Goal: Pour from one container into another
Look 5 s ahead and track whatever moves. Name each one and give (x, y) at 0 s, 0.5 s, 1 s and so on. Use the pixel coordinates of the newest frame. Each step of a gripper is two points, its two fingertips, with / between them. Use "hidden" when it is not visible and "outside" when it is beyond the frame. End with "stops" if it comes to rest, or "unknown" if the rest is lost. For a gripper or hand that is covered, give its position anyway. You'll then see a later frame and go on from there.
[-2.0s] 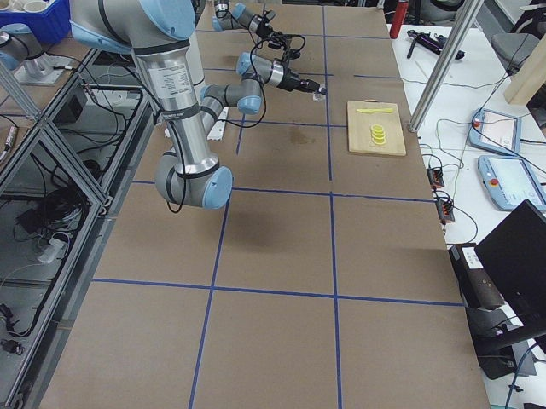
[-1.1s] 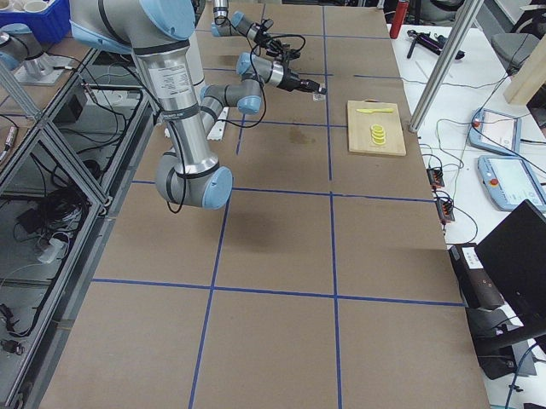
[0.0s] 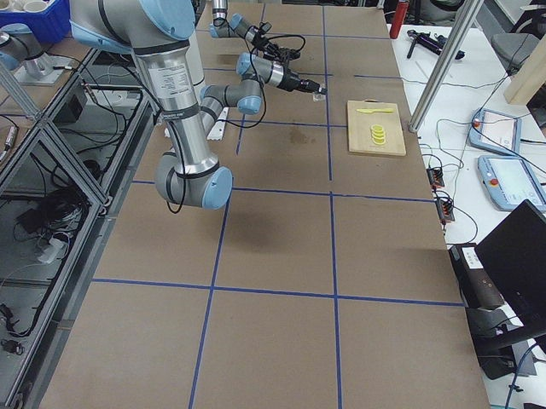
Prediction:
robot's left gripper: (283, 63)/(281, 65) (282, 63)/(281, 65) (282, 64)/(281, 65) (282, 64)/(281, 65) (282, 64)/(281, 66) (283, 63)/(281, 66) (283, 60)/(278, 67) (284, 57)/(277, 65) (286, 51)/(280, 59) (288, 44)/(280, 52) (298, 34)/(289, 42)

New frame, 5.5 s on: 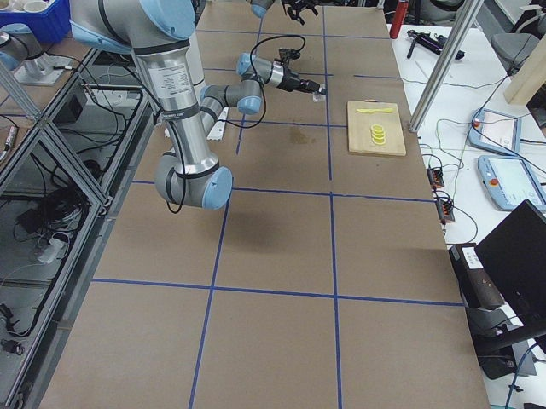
small clear glass cup: (319, 94) (319, 94) (318, 95) (318, 95) (318, 95) (316, 103) (312, 120) (304, 138) (296, 158) (287, 177) (286, 180)
robot's left gripper: (315, 18)/(302, 27) (326, 1)/(313, 12) outside/(313, 2) outside outside stops
robot's right gripper: (321, 94)/(326, 93) (321, 94)/(326, 94) (320, 95)/(326, 95) (320, 95)/(326, 95) (320, 95)/(326, 95) (319, 96)/(325, 96) (314, 115)/(320, 118) (310, 136)/(313, 143) (299, 154)/(301, 162) (291, 174)/(293, 183) (288, 181)/(290, 190)

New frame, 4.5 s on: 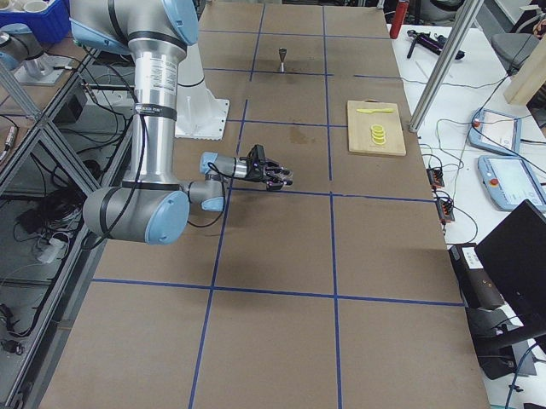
robot's right gripper: (291, 174)/(293, 183) (288, 182)/(290, 191) (288, 184)/(290, 193) (288, 182)/(290, 191) (285, 177)/(289, 193) (285, 177)/(289, 193) (285, 173)/(289, 189) (287, 170)/(291, 186) (287, 175)/(291, 191) (292, 170)/(297, 186) (302, 169)/(308, 185)

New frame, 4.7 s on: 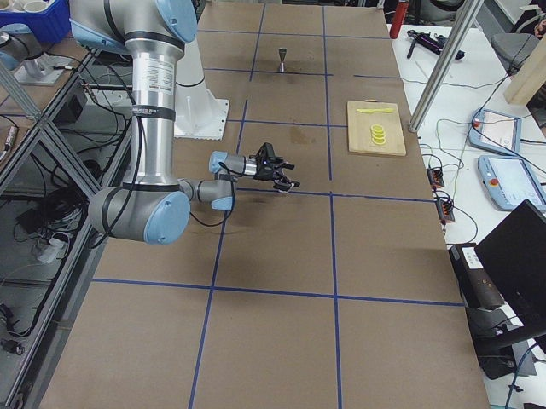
robot's right gripper: (295, 168)/(300, 185) (307, 172)/(313, 188) (316, 185)/(322, 204) (317, 207)/(326, 229) (308, 232)/(317, 258) (298, 243)/(301, 272) (294, 249)/(296, 279) stops

